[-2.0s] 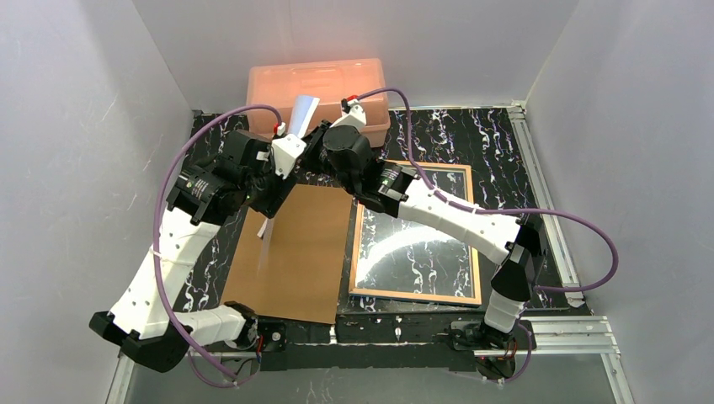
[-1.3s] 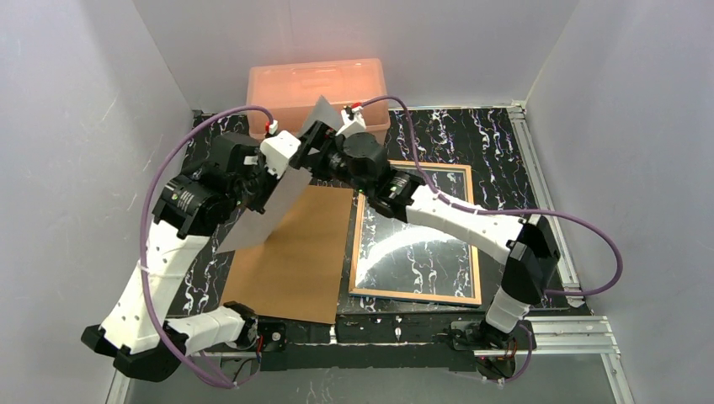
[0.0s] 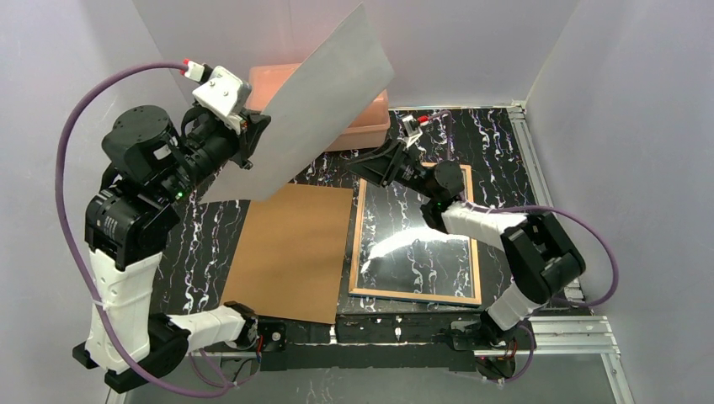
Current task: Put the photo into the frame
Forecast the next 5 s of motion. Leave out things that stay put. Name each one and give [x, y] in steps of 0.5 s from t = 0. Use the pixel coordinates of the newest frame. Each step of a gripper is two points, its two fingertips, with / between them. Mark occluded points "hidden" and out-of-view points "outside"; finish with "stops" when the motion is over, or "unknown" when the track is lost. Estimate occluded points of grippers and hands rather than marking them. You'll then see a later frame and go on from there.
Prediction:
white photo sheet: [298, 121] [306, 113] [308, 113] [311, 114] [324, 128] [355, 154] [403, 222] [411, 223] stops
robot's left gripper: [270, 115]/[270, 115] [261, 116]/[261, 116] [257, 118]/[257, 118] [247, 110]/[247, 110] [246, 117]/[258, 121] [260, 165]/[295, 183] [256, 170]/[290, 189] [255, 170]/[289, 189] stops
robot's right gripper: [347, 164]/[345, 161] [335, 154]/[332, 148] [336, 149]/[332, 145] [352, 152]/[346, 146] [359, 139]/[359, 139] [397, 157]/[397, 157] [427, 204]/[427, 204] [438, 202]/[438, 202] [435, 201]/[435, 201] [434, 209]/[434, 209] [430, 207]/[450, 207]

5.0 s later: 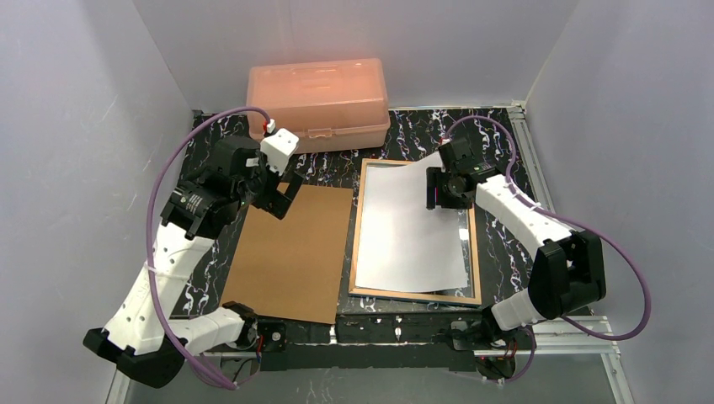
brown backing board: [291, 251] [291, 251] [291, 251] [291, 251] [291, 251] [290, 251] [288, 251] [287, 251] [287, 245] [299, 240] [313, 239]
robot's left gripper: [255, 175]/[288, 195] [251, 178]/[285, 196] [228, 191]/[262, 200] [218, 224]/[225, 225] [229, 231]/[231, 231] [240, 239]/[241, 239] [242, 239]/[242, 239] [241, 238]/[241, 238] [242, 236]/[242, 236] [255, 229]/[255, 229] [274, 230]/[274, 230]
robot's right gripper: [429, 206]/[452, 207] [434, 201]/[466, 203] [407, 202]/[439, 203] [327, 236]/[358, 233] [318, 251]/[348, 248] [315, 253]/[345, 252] [314, 248]/[344, 253] [313, 243]/[341, 253] [311, 231]/[337, 242] [326, 221]/[348, 237] [356, 215]/[374, 235]

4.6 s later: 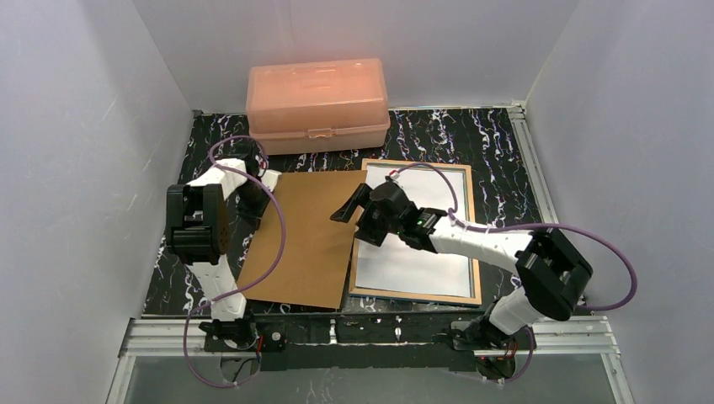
brown backing board: [307, 238] [316, 240] [325, 242] [327, 242] [326, 242] [323, 240] [309, 230] [266, 201] [272, 137] [272, 106] [268, 93]
robot's left gripper: [260, 229]/[260, 229] [277, 230]/[277, 230] [278, 231]/[278, 231] [278, 231]/[278, 231] [278, 231]/[278, 231] [276, 231]/[276, 231] [269, 195]/[283, 200] [256, 185]/[284, 213] [243, 174]/[274, 206] [253, 166]/[276, 196] [248, 166]/[253, 172]
robot's right gripper: [332, 217]/[354, 234] [360, 216]/[378, 237] [363, 224]/[381, 243] [363, 230]/[383, 246] [361, 231]/[378, 245] [363, 233]/[370, 239] [348, 217]/[348, 217] [292, 196]/[292, 196] [289, 142]/[289, 142] [286, 116]/[286, 116] [281, 114]/[281, 114]

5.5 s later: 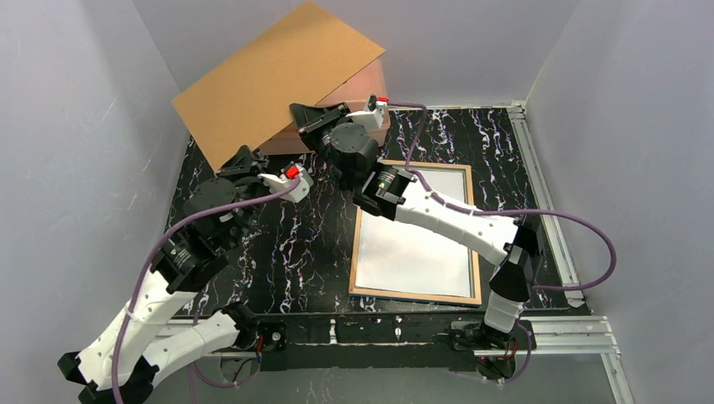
white photo sheet: [415, 231] [415, 231] [415, 231] [415, 231] [415, 231] [415, 231] [408, 231] [397, 231] [378, 238] [363, 235] [363, 235]
brown backing board: [277, 87] [277, 110] [277, 104] [268, 86] [268, 86] [270, 87] [272, 89] [275, 91] [285, 98] [290, 112] [278, 133]
wooden picture frame: [415, 231] [415, 231] [415, 231] [415, 231] [415, 231] [415, 231] [409, 231] [398, 231] [378, 239] [364, 235] [364, 235]
robot's left gripper: [245, 148]/[245, 148] [236, 148]/[236, 148] [234, 142]/[234, 142] [216, 135]/[216, 135] [213, 138]/[213, 138] [214, 141]/[214, 141] [216, 143]/[216, 143] [218, 144]/[218, 144] [226, 147]/[226, 147] [236, 151]/[236, 151] [249, 127]/[249, 127]
robot's right gripper: [294, 106]/[295, 108] [286, 107]/[295, 118] [339, 111]/[354, 121] [363, 189]/[393, 191] [461, 162]/[488, 181] [468, 186]/[490, 207] [457, 192]/[477, 213] [435, 194]/[456, 212] [422, 209]/[442, 228] [407, 207]/[426, 225] [392, 143]/[400, 153]

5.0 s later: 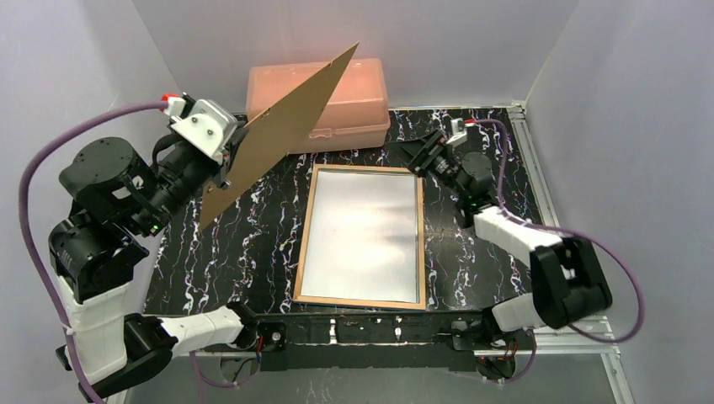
brown backing board: [277, 135] [287, 165] [286, 197] [280, 206] [279, 206] [287, 207] [300, 187] [324, 162] [359, 191] [365, 215] [365, 218]
robot's left gripper: [249, 124]/[249, 124] [263, 147]/[263, 147] [265, 182]/[265, 182] [275, 187]/[275, 187] [273, 188]/[273, 188] [269, 191]/[269, 191] [172, 98]/[232, 131] [175, 124]/[229, 149] [237, 160]/[272, 188] [248, 184]/[277, 202] [264, 201]/[284, 212]
robot's right gripper: [387, 143]/[393, 152] [352, 159]/[361, 154] [376, 142]/[388, 106] [330, 192]/[325, 150] [315, 198]/[311, 170] [308, 196]/[308, 196] [306, 185]/[306, 185] [338, 142]/[338, 142] [392, 164]/[392, 164] [405, 185]/[405, 186] [406, 191]/[406, 191]

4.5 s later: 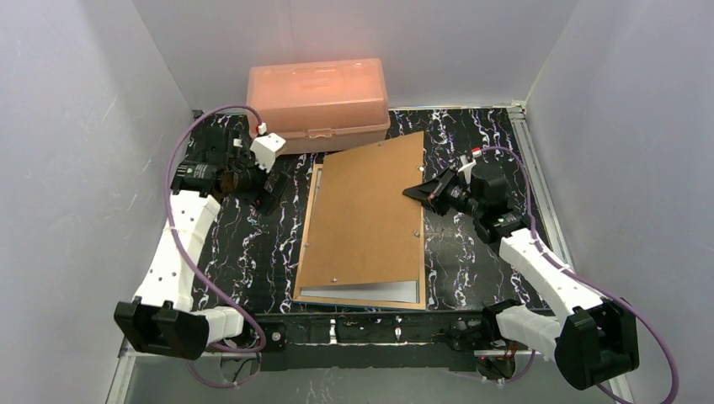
brown backing board: [366, 217] [365, 219] [366, 224] [367, 229] [367, 229] [365, 229] stops
robot's left gripper: [251, 187]/[279, 204] [266, 202]/[285, 213] [271, 207]/[290, 216] [277, 214]/[291, 221] [283, 220]/[293, 224] [290, 220]/[294, 222] [294, 225]/[297, 227] stops
robot's right gripper: [405, 190]/[405, 191] [405, 190]/[405, 190] [405, 201]/[405, 201] [407, 208]/[407, 208] [406, 210]/[406, 210] [404, 209]/[404, 209] [403, 210]/[403, 210] [401, 208]/[401, 208] [400, 211]/[400, 211] [399, 210]/[406, 215] [399, 221]/[406, 227]

